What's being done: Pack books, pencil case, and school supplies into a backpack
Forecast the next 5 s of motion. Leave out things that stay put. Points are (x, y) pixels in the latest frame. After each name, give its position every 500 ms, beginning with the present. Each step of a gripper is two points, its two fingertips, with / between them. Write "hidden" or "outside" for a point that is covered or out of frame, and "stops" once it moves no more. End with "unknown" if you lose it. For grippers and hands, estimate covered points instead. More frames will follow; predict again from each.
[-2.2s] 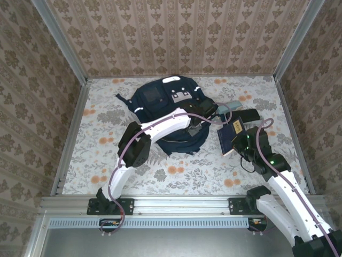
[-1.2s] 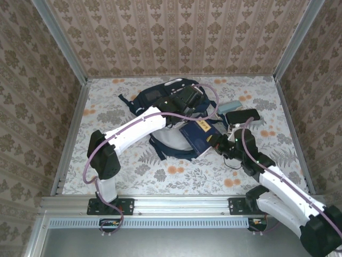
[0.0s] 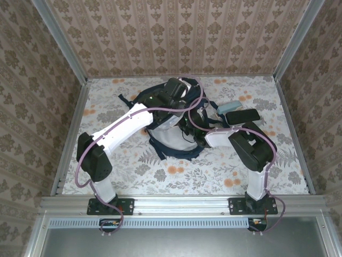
left gripper: (181, 111)/(178, 112) (178, 111)/(175, 112) (176, 115)/(173, 116) (167, 119)/(165, 122) (157, 123)/(156, 127) (147, 127)/(147, 133) (147, 129)/(147, 135) (151, 132)/(151, 136) (154, 134)/(154, 137) stops
right gripper: (178, 121)/(180, 124) (180, 120)/(180, 124) (188, 126)/(195, 138) (188, 127)/(195, 139) (187, 126)/(191, 135) (185, 126)/(187, 132) (186, 123)/(188, 128) (189, 119)/(190, 123) (191, 115)/(192, 119) stops

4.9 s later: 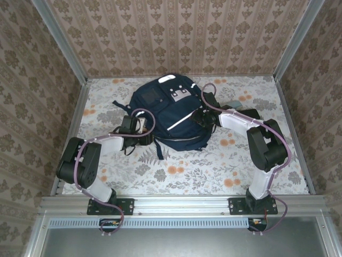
navy backpack: (172, 112) (172, 111) (170, 113) (167, 115) (165, 117) (164, 121) stops
left gripper: (153, 137)/(153, 140) (154, 136)/(154, 138) (157, 141)/(157, 144) (160, 147)/(159, 150) (163, 153)/(161, 155) (177, 157)/(175, 159) (175, 148)/(175, 154) (161, 143)/(162, 149) (155, 146)/(156, 150) stops
right gripper: (191, 115)/(192, 118) (191, 115)/(192, 118) (191, 117)/(192, 121) (190, 120)/(191, 123) (190, 122)/(191, 126) (189, 123)/(190, 126) (188, 131)/(187, 139) (171, 147)/(169, 154) (155, 155)/(154, 159) (151, 155)/(150, 159) (148, 155)/(147, 159)

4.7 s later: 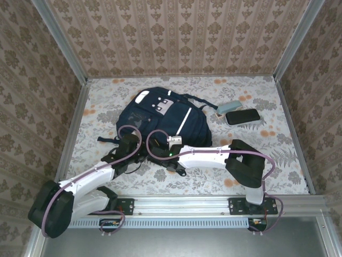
navy backpack: (164, 123) (164, 123) (165, 123) (165, 122) (163, 120) (163, 120) (163, 120) (159, 116) stops
left gripper: (154, 147)/(156, 150) (153, 147)/(154, 150) (153, 147)/(154, 150) (150, 145)/(152, 148) (145, 141)/(147, 144) (153, 142)/(155, 146) (163, 145)/(165, 148) (151, 140)/(153, 143) (148, 138)/(151, 141) (152, 138)/(156, 142) (158, 139)/(160, 144)
right gripper: (149, 155)/(148, 159) (148, 155)/(147, 159) (157, 155)/(157, 159) (169, 156)/(169, 159) (182, 159)/(184, 161) (182, 155)/(185, 159) (180, 149)/(182, 155) (177, 147)/(181, 156) (172, 146)/(176, 155) (166, 145)/(168, 154) (167, 146)/(170, 154)

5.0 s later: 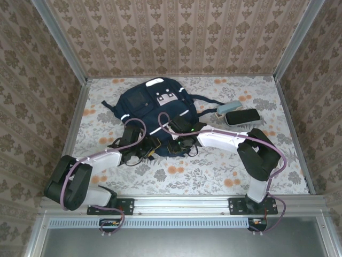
left gripper: (158, 139)/(160, 144) (156, 142)/(158, 146) (153, 143)/(155, 147) (152, 142)/(154, 146) (157, 142)/(159, 146) (157, 142)/(159, 146) (157, 142)/(159, 146) (151, 141)/(154, 145) (146, 140)/(149, 144) (141, 139)/(144, 143) (134, 135)/(136, 138)
right gripper: (167, 146)/(170, 154) (167, 148)/(170, 155) (167, 146)/(172, 153) (163, 147)/(166, 154) (159, 148)/(162, 154) (163, 148)/(165, 154) (160, 148)/(163, 154) (166, 146)/(169, 151) (172, 143)/(174, 148) (177, 140)/(180, 146) (170, 139)/(173, 147)

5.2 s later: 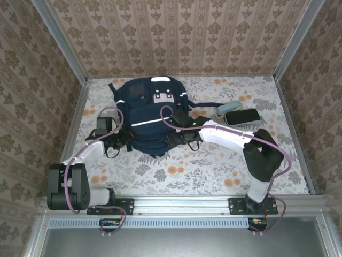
left gripper: (131, 133)/(133, 137) (131, 128)/(135, 134) (134, 131)/(138, 136) (138, 134)/(142, 138) (141, 135)/(144, 139) (143, 134)/(146, 138) (144, 134)/(147, 138) (144, 134)/(147, 138) (144, 134)/(147, 138) (142, 136)/(145, 140) (138, 140)/(141, 144)
right gripper: (167, 139)/(170, 147) (177, 119)/(176, 126) (173, 121)/(175, 128) (169, 124)/(173, 130) (167, 127)/(171, 134) (168, 132)/(169, 139) (167, 137)/(167, 144) (165, 142)/(166, 147) (162, 146)/(164, 151) (165, 144)/(167, 148) (177, 132)/(178, 136)

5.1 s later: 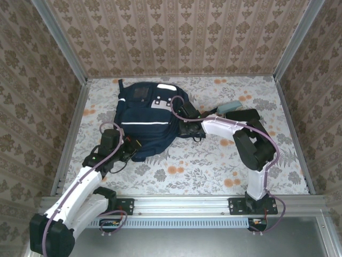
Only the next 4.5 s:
navy backpack: (150, 118) (157, 123) (164, 127) (166, 128) (166, 128) (163, 127) (160, 126) stops
left gripper: (137, 141)/(141, 145) (139, 143)/(142, 148) (158, 141)/(159, 149) (176, 145)/(174, 151) (185, 152)/(181, 153) (176, 149)/(173, 151) (169, 148)/(167, 150) stops
right gripper: (180, 130)/(181, 134) (187, 130)/(188, 134) (193, 131)/(194, 138) (203, 131)/(201, 140) (213, 131)/(210, 141) (202, 126)/(200, 137) (185, 123)/(185, 130) (178, 123)/(180, 128) (181, 124)/(182, 129) (181, 126)/(182, 131)

